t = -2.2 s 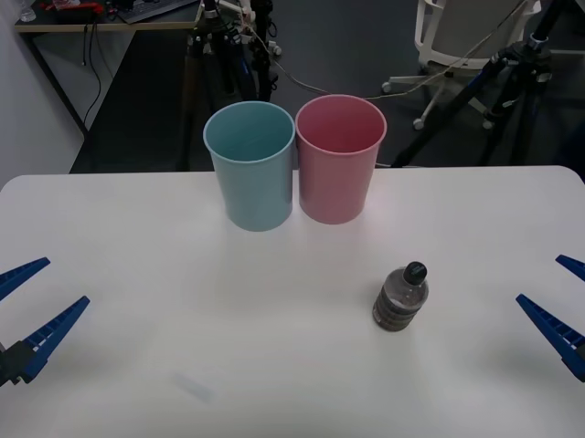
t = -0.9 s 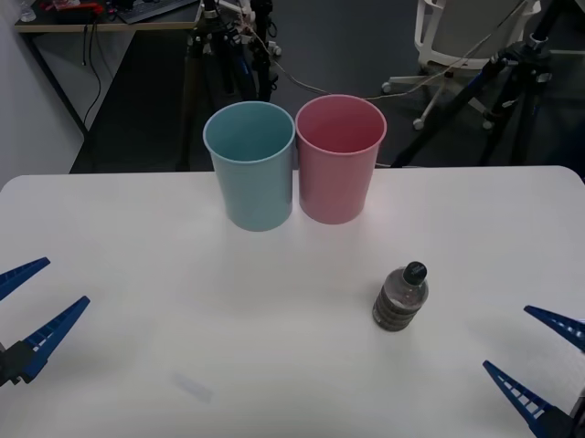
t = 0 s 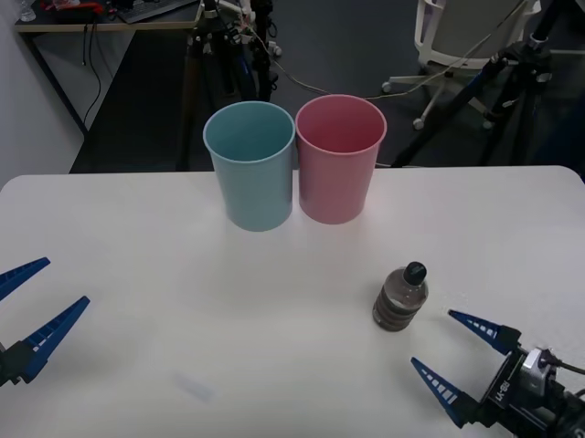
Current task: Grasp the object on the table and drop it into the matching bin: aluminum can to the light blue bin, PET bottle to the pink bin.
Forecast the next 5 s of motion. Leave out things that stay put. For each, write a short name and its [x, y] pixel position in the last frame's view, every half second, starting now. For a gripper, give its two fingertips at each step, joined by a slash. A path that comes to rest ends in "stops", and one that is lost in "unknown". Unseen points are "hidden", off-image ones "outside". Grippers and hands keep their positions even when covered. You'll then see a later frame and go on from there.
clear PET bottle with black cap: [400, 297] [400, 297] [397, 297] [399, 297] [404, 297] [410, 298] [431, 305] [457, 296] [465, 258] [445, 183] [416, 132]
right gripper: [413, 360]/[450, 312] [385, 339]/[421, 295] [369, 321]/[407, 278] [365, 305]/[404, 266] [374, 301]/[408, 270] [384, 297]/[411, 274] [407, 301]/[431, 282] [429, 293]/[454, 274] [433, 255]/[459, 237] [411, 181]/[440, 165] [385, 131]/[413, 116]

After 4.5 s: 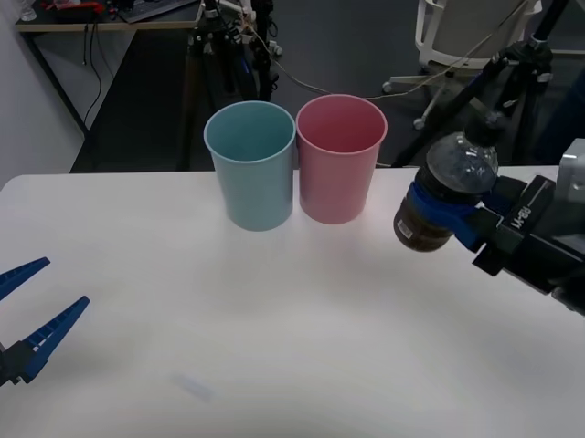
clear PET bottle with black cap: [447, 186] [418, 135] [389, 85] [366, 53] [352, 58] [345, 60] hidden hidden hidden hidden hidden
right gripper: [413, 184]/[441, 168] [387, 134]/[415, 120] [361, 84]/[388, 71] [339, 52]/[366, 41] [327, 59]/[353, 46] [317, 61]/[348, 47] [310, 60]/[353, 43] [305, 60]/[358, 39] [333, 81]/[381, 50] [361, 107]/[404, 65] [394, 186]/[437, 141]

